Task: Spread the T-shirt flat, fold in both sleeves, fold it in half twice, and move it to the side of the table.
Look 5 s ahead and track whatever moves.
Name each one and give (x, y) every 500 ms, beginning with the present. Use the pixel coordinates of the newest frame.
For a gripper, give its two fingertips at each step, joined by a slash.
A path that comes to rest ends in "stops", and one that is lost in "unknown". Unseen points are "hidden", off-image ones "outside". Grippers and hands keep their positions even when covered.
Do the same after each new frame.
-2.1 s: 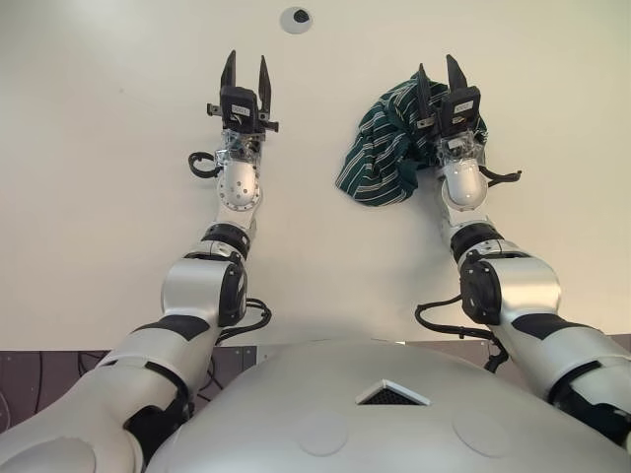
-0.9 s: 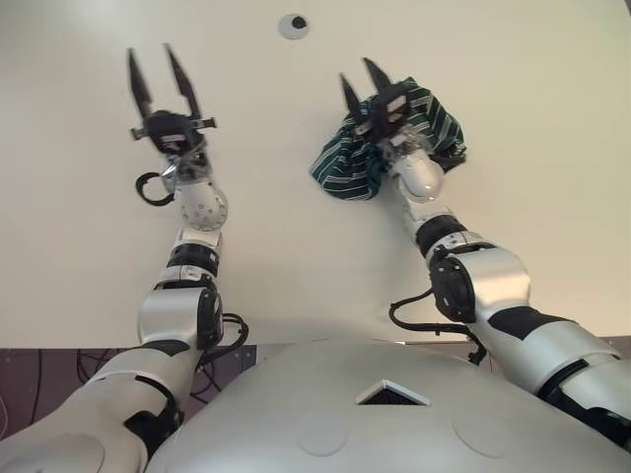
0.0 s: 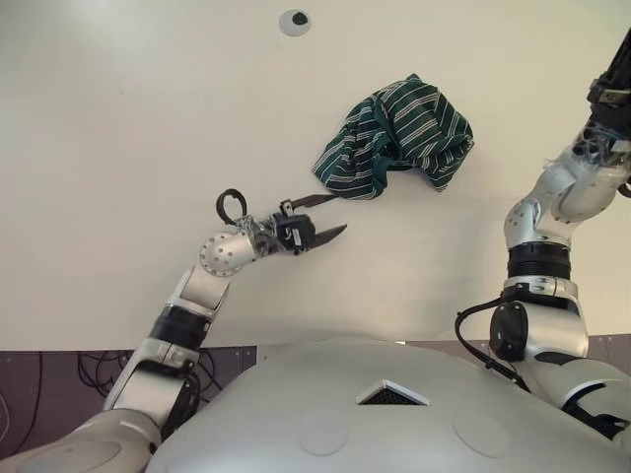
green striped T-shirt: (395, 138) (395, 138) (396, 137) (391, 149) (357, 168) stops
left gripper: (338, 195)/(347, 225) (339, 177)/(346, 205) (349, 169)/(351, 173) (319, 185)/(321, 190) (263, 128)/(266, 134) (264, 131)/(268, 138) (277, 172)/(283, 189) (290, 214)/(297, 240) (291, 225)/(293, 252) (289, 220)/(287, 236) (292, 210)/(292, 215)
right gripper: (629, 20)/(629, 18) (606, 0)/(629, 0) (597, 0)/(629, 0) (568, 27)/(601, 21) (447, 145)/(470, 117) (401, 181)/(420, 154) (405, 156)/(428, 128) (409, 131)/(435, 103) (409, 121)/(437, 93) (409, 123)/(437, 96) (411, 126)/(437, 99)

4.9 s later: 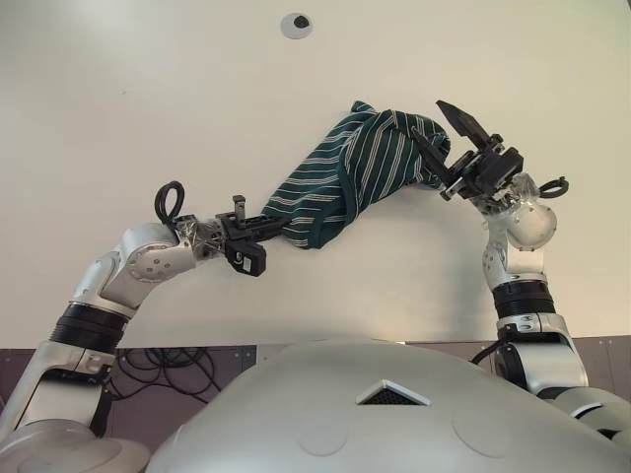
green striped T-shirt: (353, 171) (355, 166) (324, 168) (317, 178) (322, 181) (323, 181) (323, 179) (317, 168) (291, 147) (308, 166) (308, 166)
left gripper: (290, 218)/(290, 223) (290, 172)/(289, 180) (256, 118)/(246, 140) (254, 159)/(245, 179) (270, 181)/(260, 199) (279, 179)/(269, 196) (278, 167)/(267, 185) (259, 124)/(250, 142) (220, 59)/(213, 83) (265, 136)/(255, 156) (268, 143)/(259, 161)
right gripper: (411, 128)/(437, 101) (414, 117)/(440, 91) (417, 103)/(442, 76) (385, 113)/(399, 89) (362, 136)/(372, 115) (368, 141)/(372, 127) (369, 130)/(371, 124) (380, 82)/(381, 76) (382, 55)/(385, 45) (346, 141)/(355, 118) (348, 137)/(351, 128)

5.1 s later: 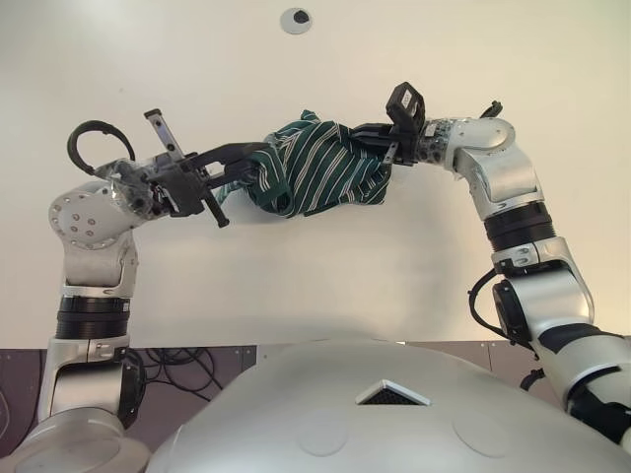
green striped T-shirt: (308, 166) (308, 153) (301, 44) (318, 28) (327, 32) (333, 116) (340, 200) (347, 207) stops
left gripper: (269, 145)/(259, 163) (246, 101)/(241, 121) outside outside outside outside (258, 291)/(256, 301) (255, 287)/(253, 296) (257, 280)/(255, 292) (256, 234)/(259, 261) (280, 145)/(283, 169)
right gripper: (348, 136)/(350, 130) (357, 100)/(359, 95) outside outside outside outside (426, 250)/(426, 242) (455, 276)/(456, 270) (460, 288)/(461, 281) (458, 283)/(462, 259) (425, 262)/(433, 232)

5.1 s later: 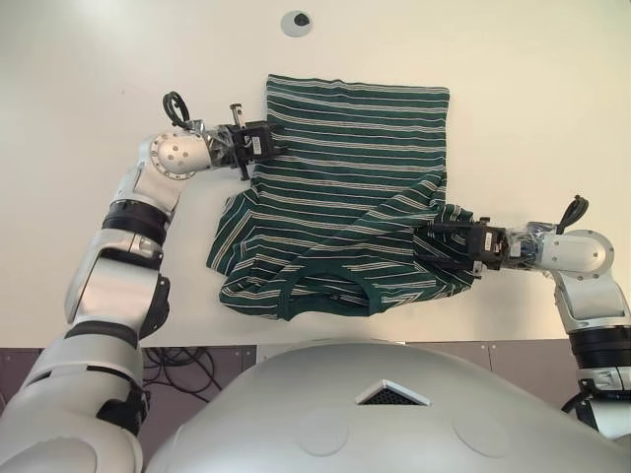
green striped T-shirt: (347, 203) (349, 187) (339, 176) (346, 185) (352, 195) (356, 197) (361, 200) (359, 199) (346, 184) (338, 174) (339, 174)
left gripper: (285, 127)/(288, 151) (276, 101)/(281, 123) (276, 73)/(282, 104) (273, 153)/(281, 180) (272, 187)/(278, 211) (273, 189)/(277, 214) (275, 182)/(278, 206) (300, 124)/(302, 153) (286, 106)/(296, 127) (244, 114)/(258, 129) (180, 155)/(192, 168)
right gripper: (418, 258)/(427, 227) (440, 235)/(454, 203) (435, 218)/(448, 183) (422, 265)/(430, 234) (431, 269)/(436, 235) (435, 277)/(441, 244) (440, 290)/(446, 259) (437, 190)/(447, 156) (404, 137)/(416, 116) (401, 79)/(421, 62) (435, 30)/(468, 1)

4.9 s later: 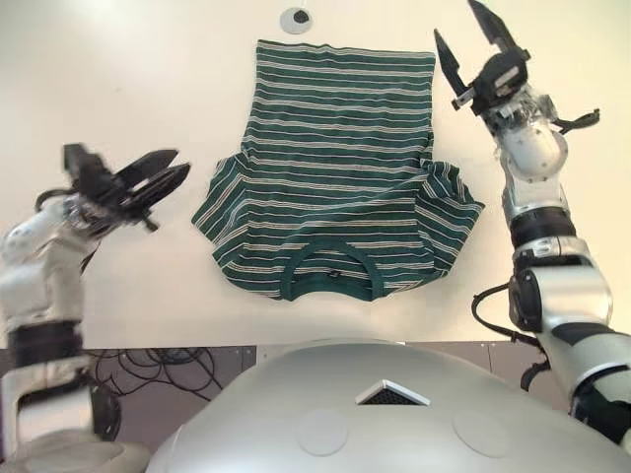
left gripper: (178, 151)/(190, 165) (188, 173)/(197, 184) (198, 195)/(203, 203) (207, 218)/(210, 223) (207, 198)/(209, 203) (221, 184)/(224, 189) (295, 191)/(297, 197) (296, 143)/(308, 154) (283, 95)/(304, 110) (285, 96)/(306, 111) (289, 91)/(311, 105)
right gripper: (435, 30)/(467, 0) (436, 33)/(470, 3) (437, 36)/(473, 5) (439, 39)/(476, 8) (436, 41)/(473, 9) (441, 43)/(479, 13) (479, 52)/(516, 27) (472, 139)/(498, 123) (459, 226)/(471, 217) (461, 225)/(466, 218) (411, 221)/(414, 215)

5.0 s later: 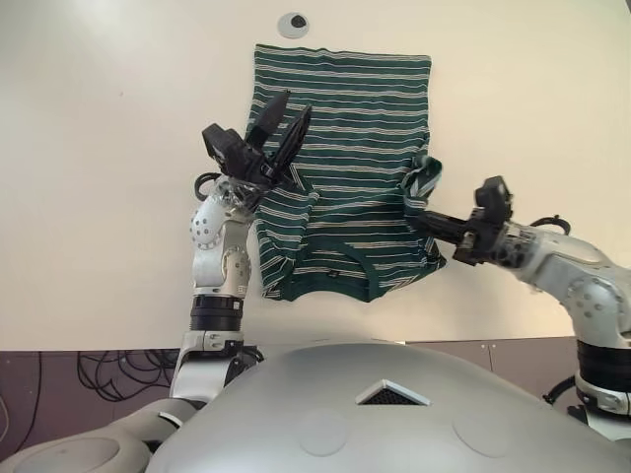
green striped T-shirt: (343, 170) (341, 170) (341, 170) (341, 170) (341, 170) (341, 172) (340, 175) (338, 215) (333, 187) (331, 165) (330, 162)
left gripper: (289, 91)/(311, 105) (285, 89)/(306, 105) (267, 94)/(291, 111) (264, 157)/(279, 177) (266, 235)/(268, 258) (281, 257)/(277, 275) (291, 269)/(289, 278) (280, 301)/(279, 310) (257, 178)/(260, 183) (248, 132)/(253, 140) (218, 110)/(233, 117)
right gripper: (411, 221)/(414, 215) (381, 218)/(383, 212) (386, 194)/(402, 170) (398, 224)/(412, 191) (410, 270)/(417, 230) (407, 274)/(407, 243) (407, 269)/(407, 258) (433, 289)/(433, 278) (414, 174)/(416, 167) (406, 125)/(413, 115) (418, 87)/(439, 76)

